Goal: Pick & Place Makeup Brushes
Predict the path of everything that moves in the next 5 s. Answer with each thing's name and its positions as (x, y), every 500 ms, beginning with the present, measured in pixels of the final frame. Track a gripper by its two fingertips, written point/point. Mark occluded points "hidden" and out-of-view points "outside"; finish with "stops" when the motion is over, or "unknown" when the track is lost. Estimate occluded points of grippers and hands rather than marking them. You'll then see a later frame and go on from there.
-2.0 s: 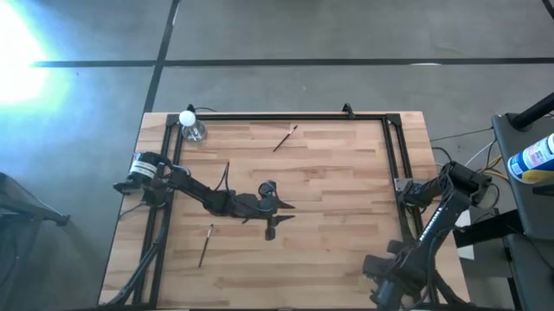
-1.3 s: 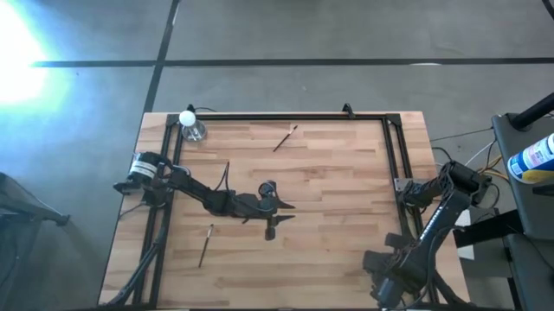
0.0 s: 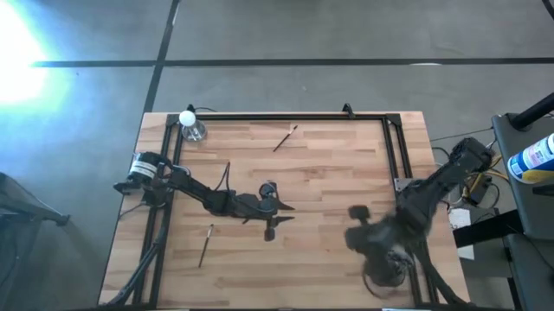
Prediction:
black makeup brush: (206, 246) (206, 246) (206, 246) (206, 246) (204, 247) (200, 248) hidden (242, 233) (257, 223) (270, 219) (273, 217)
robot's left gripper: (294, 210)/(294, 217) (284, 211)/(285, 212) (241, 202)/(241, 202) (208, 220)/(212, 224) (208, 222)/(213, 225) (206, 226)/(206, 226) (221, 218)/(221, 218) (247, 220)/(247, 220) (262, 214)/(262, 214) (274, 209)/(274, 209) (276, 208)/(276, 208)
robot's right gripper: (350, 249)/(350, 249) (304, 209)/(304, 209) (298, 165)/(298, 165) (296, 162)/(296, 162) (296, 162)/(296, 162) (296, 162)/(296, 162) (296, 162)/(296, 162) (296, 163)/(296, 162) (297, 201)/(296, 201) (284, 214)/(283, 205) (275, 214)/(274, 204)

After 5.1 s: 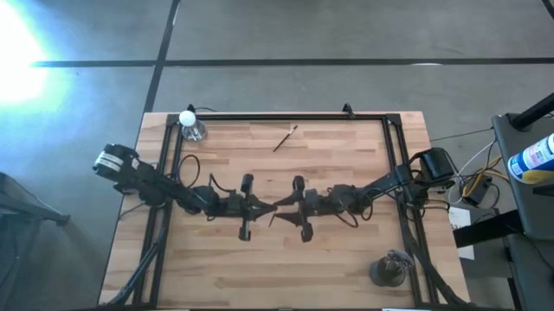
black makeup brush: (273, 217) (303, 218) (333, 218) (351, 225) (361, 235) (371, 244) (380, 252) hidden hidden hidden hidden
robot's left gripper: (276, 208)/(276, 208) (276, 199)/(276, 199) (274, 192)/(274, 195) stops
robot's right gripper: (274, 213)/(273, 205) (272, 210)/(272, 209) (317, 210)/(317, 210) (345, 214)/(346, 214) (354, 240)/(354, 240) (363, 248)/(364, 248) (377, 249)/(377, 249) (379, 251)/(383, 248) (379, 250)/(380, 249) (384, 251)/(384, 251) (382, 256)/(382, 256)

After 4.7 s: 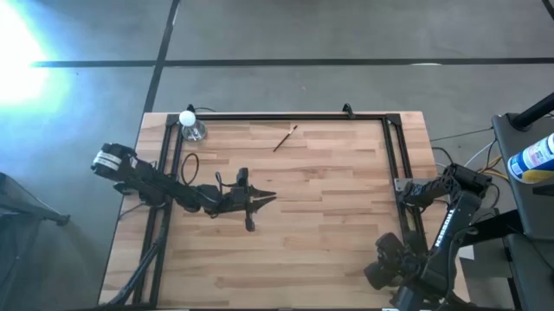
black makeup brush: (285, 138) (285, 138) (285, 138) (285, 138) (285, 138) (285, 138) (285, 138) (286, 140) (276, 147) (267, 154) (269, 164)
robot's left gripper: (275, 193)/(276, 196) (275, 194)/(276, 196) (276, 194)/(276, 197) (276, 194)/(276, 197) (276, 184)/(276, 184) (263, 149)/(263, 149) (272, 148)/(274, 151) (274, 148)/(276, 150) (266, 153)/(266, 154) (249, 164)/(249, 164) (258, 174)/(258, 174)
robot's right gripper: (379, 251)/(379, 251) (386, 258)/(386, 258) (380, 258)/(380, 258) (382, 253)/(382, 253) (359, 236)/(359, 236) (311, 209)/(311, 209) (302, 199)/(302, 199) (302, 200)/(302, 200) (305, 195)/(305, 195) (307, 191)/(307, 191) (291, 188)/(291, 186)

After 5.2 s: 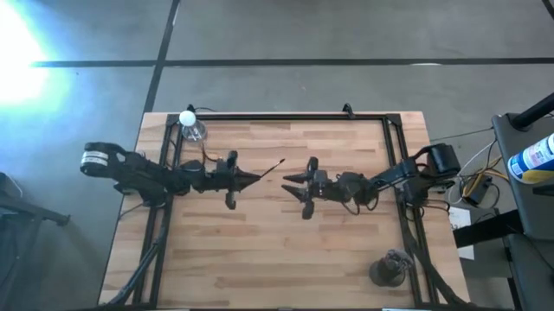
black makeup brush: (272, 168) (274, 170) (274, 174) (293, 179) (327, 214) (351, 239) (364, 249) (374, 253) (379, 257) (381, 261) (382, 263)
robot's right gripper: (283, 185)/(284, 179) (269, 177)/(271, 167) (268, 173)/(268, 172) (285, 175)/(286, 175) (327, 212)/(327, 211) (347, 232)/(347, 232) (364, 255)/(364, 255) (377, 252)/(378, 252) (375, 255)/(380, 251) (350, 225)/(350, 225) (317, 201)/(317, 201)

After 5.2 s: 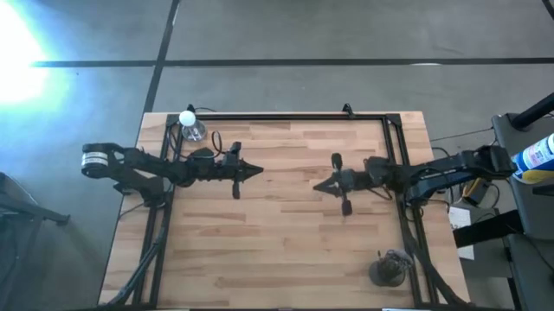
robot's left gripper: (263, 169)/(263, 169) (247, 175)/(247, 175) (239, 174)/(239, 174) (233, 175)/(233, 175) (224, 170)/(224, 170) (219, 168)/(219, 168) stops
robot's right gripper: (313, 189)/(313, 189) (322, 180)/(322, 180) (334, 178)/(334, 178) (337, 170)/(337, 170) (343, 163)/(343, 163) (352, 163)/(352, 162) stops

